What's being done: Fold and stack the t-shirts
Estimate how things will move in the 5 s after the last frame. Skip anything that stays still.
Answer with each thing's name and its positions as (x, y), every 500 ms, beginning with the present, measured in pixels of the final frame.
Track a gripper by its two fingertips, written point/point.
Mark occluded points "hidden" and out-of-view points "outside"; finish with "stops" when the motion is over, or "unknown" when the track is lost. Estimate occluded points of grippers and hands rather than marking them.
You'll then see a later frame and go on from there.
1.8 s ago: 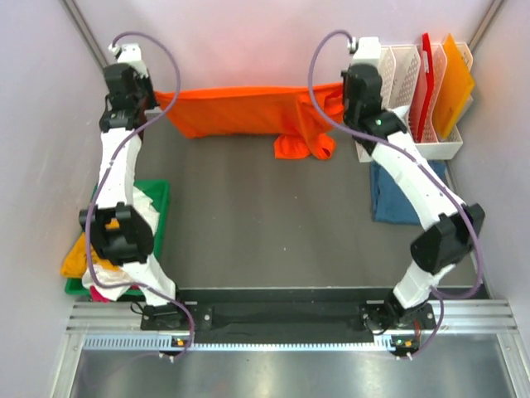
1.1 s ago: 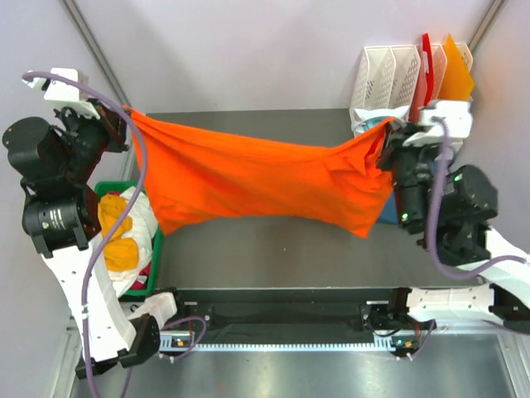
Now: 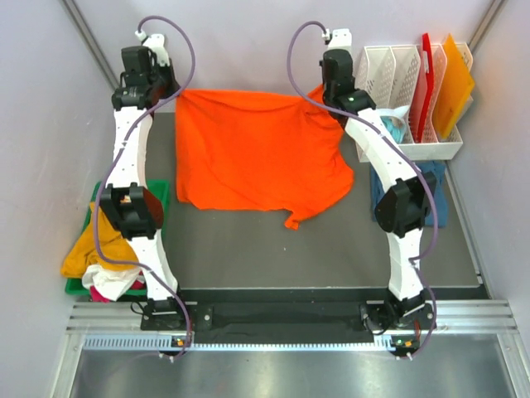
orange t-shirt: (260, 151) (269, 131) (261, 163) (248, 187) (279, 173) (279, 162) (285, 157) (282, 160) (279, 165) (276, 170) (269, 151)
robot's left gripper: (178, 86)/(178, 86) (174, 48)/(174, 48) (161, 96)/(161, 96) (123, 126)/(123, 126) (160, 114)/(160, 114) (175, 108)/(175, 108) (181, 113)/(181, 113) (169, 113)/(169, 113) (155, 115)/(155, 115) (130, 109)/(130, 109) (174, 106)/(174, 106)
robot's right gripper: (339, 75)/(339, 75) (354, 33)/(354, 33) (331, 117)/(331, 117) (311, 146)/(311, 146) (396, 68)/(396, 68) (351, 78)/(351, 78) (408, 102)/(408, 102) (392, 103)/(392, 103) (397, 91)/(397, 91) (428, 60)/(428, 60) (356, 64)/(356, 64)

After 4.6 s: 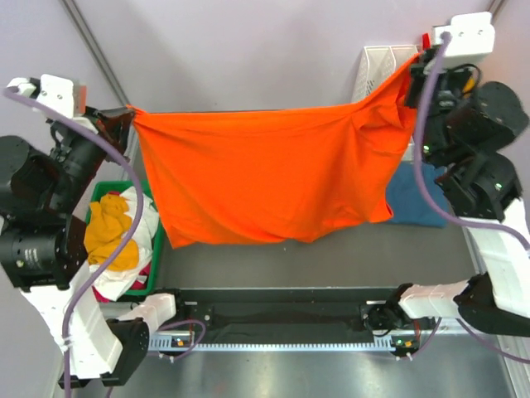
orange t-shirt: (275, 170) (268, 141) (275, 93) (273, 131) (268, 166) (270, 174) (272, 175) (271, 184) (271, 193) (269, 191) (267, 189)
robot's left gripper: (133, 107)/(133, 107) (177, 101)/(177, 101) (147, 24)/(147, 24) (187, 162)/(187, 162) (188, 191)/(188, 191) (190, 213)/(190, 213) (189, 218)/(189, 218) (184, 234)/(184, 234) (183, 245)/(183, 245) (179, 236)/(179, 236) (177, 233)/(177, 233)
robot's right gripper: (418, 54)/(418, 54) (354, 70)/(354, 70) (387, 23)/(387, 23) (346, 147)/(346, 147) (340, 185)/(340, 185) (334, 214)/(334, 214) (328, 233)/(328, 233) (326, 257)/(326, 257) (326, 278)/(326, 278) (334, 241)/(334, 241) (342, 214)/(342, 214)

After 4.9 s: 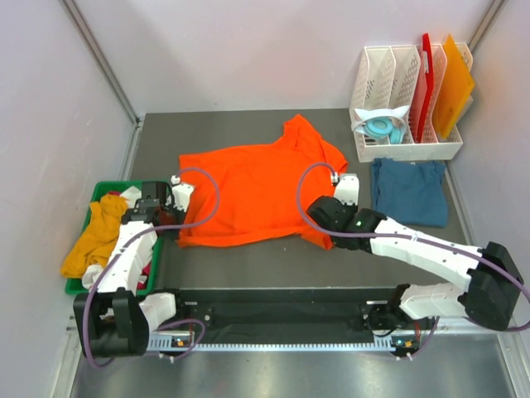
orange t-shirt: (267, 189) (267, 187) (267, 184) (266, 181) (265, 179) (265, 177) (266, 177) (266, 177) (266, 177) (266, 178) (270, 179)
robot's left gripper: (177, 234)/(177, 234) (175, 233)/(175, 233) (174, 227)/(174, 227) (175, 223)/(175, 223) (172, 205)/(172, 205) (174, 192)/(174, 192) (176, 189)/(176, 189) (162, 172)/(188, 175) (173, 195)/(195, 199) (185, 208)/(189, 209) (181, 216)/(181, 216)
robot's right gripper: (342, 216)/(342, 216) (341, 208)/(341, 208) (345, 195)/(345, 195) (330, 168)/(330, 168) (333, 169)/(333, 169) (335, 174)/(335, 174) (337, 177)/(337, 177) (326, 166)/(346, 165) (320, 210)/(339, 207) (332, 213)/(332, 213) (349, 211)/(349, 211)

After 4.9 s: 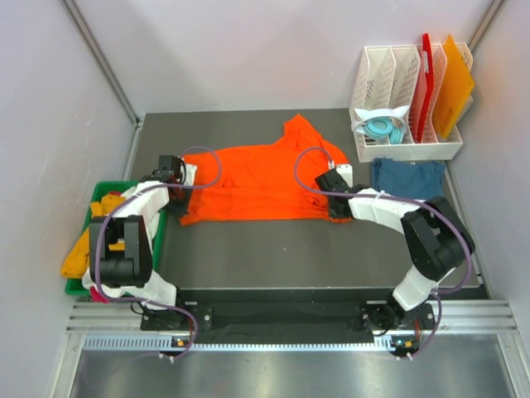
orange t-shirt: (267, 178) (278, 181) stops
robot's left gripper: (182, 216)/(182, 216) (179, 218)/(179, 218) (188, 211)/(210, 216) (193, 226)/(208, 229) (197, 229)/(197, 229) (179, 223)/(179, 223) (168, 203)/(192, 211) (203, 204)/(213, 207) (209, 210)/(214, 212) (208, 215)/(212, 216) (206, 214)/(210, 215)
robot's right gripper: (342, 212)/(342, 212) (357, 210)/(357, 210) (357, 211)/(357, 211) (356, 210)/(356, 210) (356, 210)/(356, 210) (355, 210)/(355, 210) (341, 195)/(363, 197) (332, 192)/(343, 192) (329, 194)/(335, 194) (328, 184)/(328, 184) (313, 168)/(313, 168)

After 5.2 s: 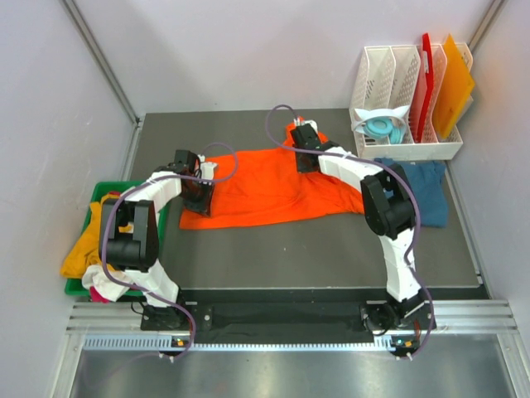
orange t-shirt: (274, 181) (274, 181) (274, 181) (274, 181) (274, 183) (272, 189) (272, 196) stops
robot's left gripper: (205, 214)/(210, 215) (201, 212)/(217, 216) (199, 206)/(210, 208) (196, 208)/(206, 209) (195, 208)/(205, 210) (189, 224)/(198, 227) (185, 224)/(197, 228) (189, 152)/(205, 155) (185, 151)/(200, 151) (189, 159)/(202, 159) (197, 160)/(197, 160)
robot's right gripper: (305, 168)/(305, 168) (289, 166)/(311, 163) (317, 181)/(317, 181) (320, 199)/(320, 199) (319, 206)/(319, 206) (316, 217)/(316, 217) (313, 228)/(318, 229) (306, 151)/(317, 152) (313, 161)/(323, 161) (315, 168)/(324, 168) (317, 169)/(326, 169)

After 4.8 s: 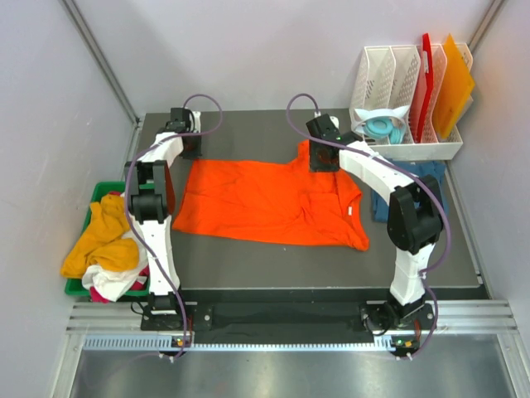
robot's left gripper: (198, 159)/(198, 159) (198, 163)/(198, 163) (198, 167)/(198, 167) (201, 172)/(201, 172) (202, 173)/(202, 173) (202, 175)/(202, 175) (198, 168)/(198, 168) (195, 162)/(195, 162) (187, 152)/(187, 152) (185, 168)/(185, 168) (181, 175)/(181, 175)
robot's right gripper: (315, 170)/(325, 170) (324, 130)/(336, 131) (318, 139)/(334, 141) (309, 138)/(324, 141) (315, 142)/(315, 142) (320, 133)/(320, 133) (329, 116)/(329, 116) (333, 132)/(333, 132) (341, 127)/(341, 127) (338, 168)/(338, 168) (335, 182)/(335, 182)

